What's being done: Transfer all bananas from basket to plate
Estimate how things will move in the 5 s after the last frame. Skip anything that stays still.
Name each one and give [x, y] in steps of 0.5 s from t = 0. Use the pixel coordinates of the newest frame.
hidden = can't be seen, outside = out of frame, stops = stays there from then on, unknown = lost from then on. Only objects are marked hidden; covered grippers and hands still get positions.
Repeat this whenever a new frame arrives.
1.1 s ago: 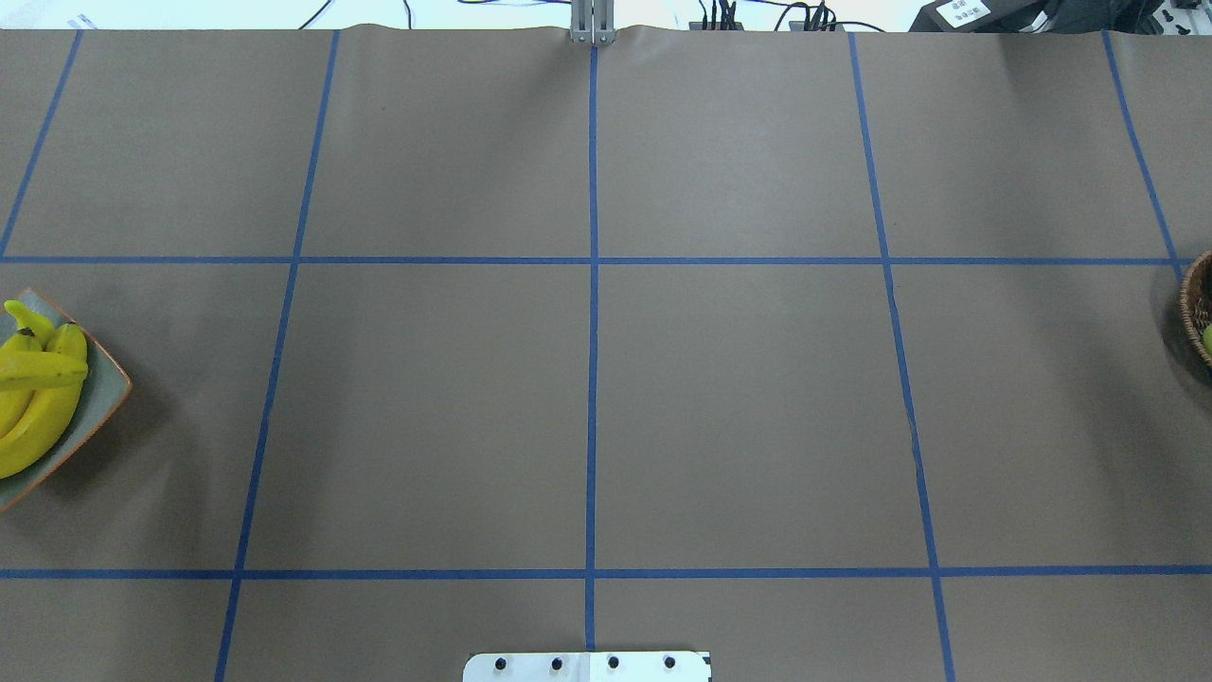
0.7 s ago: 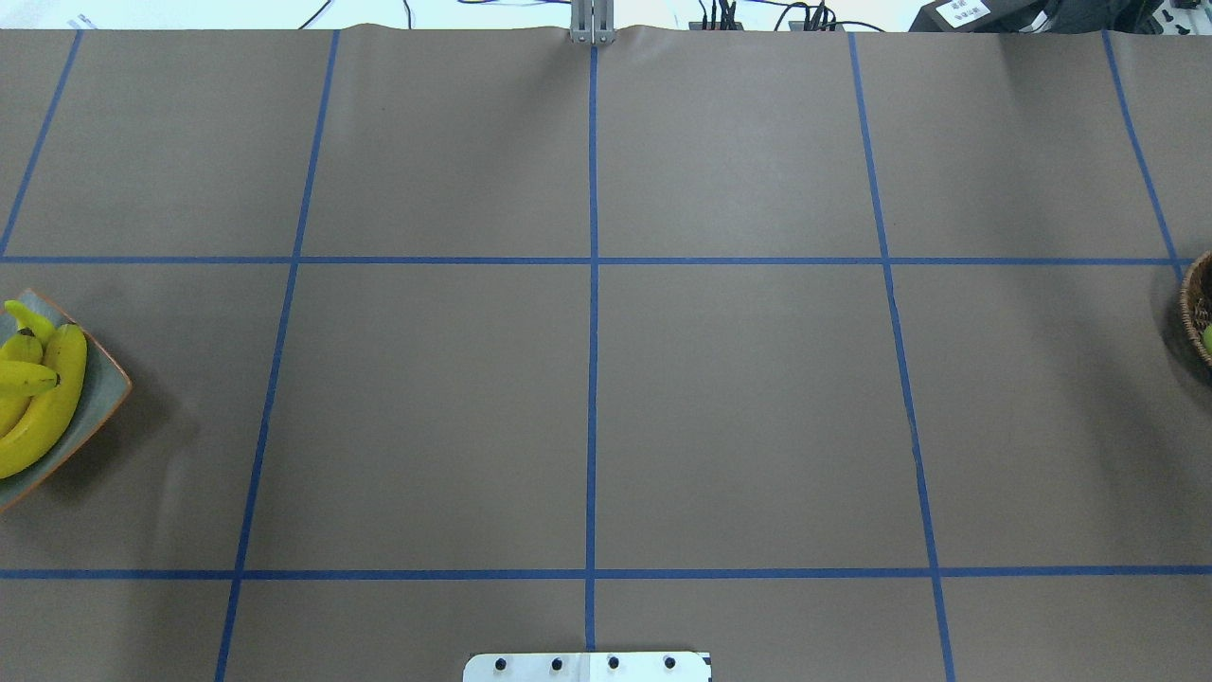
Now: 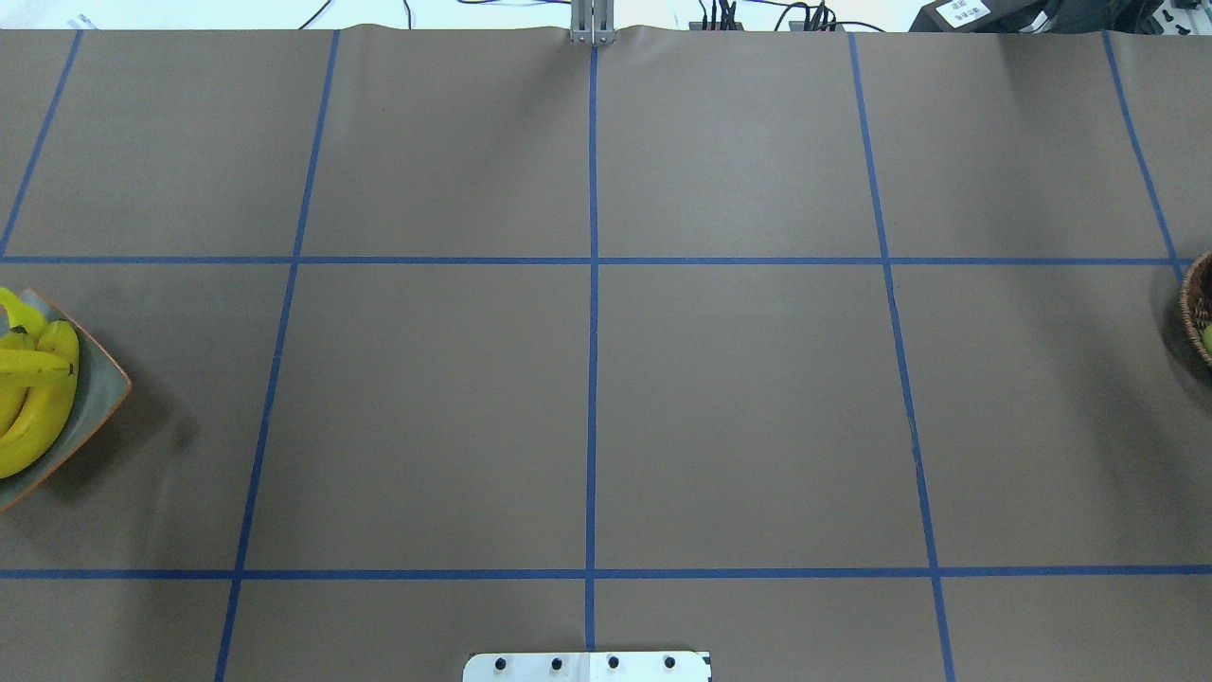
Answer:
yellow banana: [32, 368] [33, 372] [42, 384] [49, 392] stops

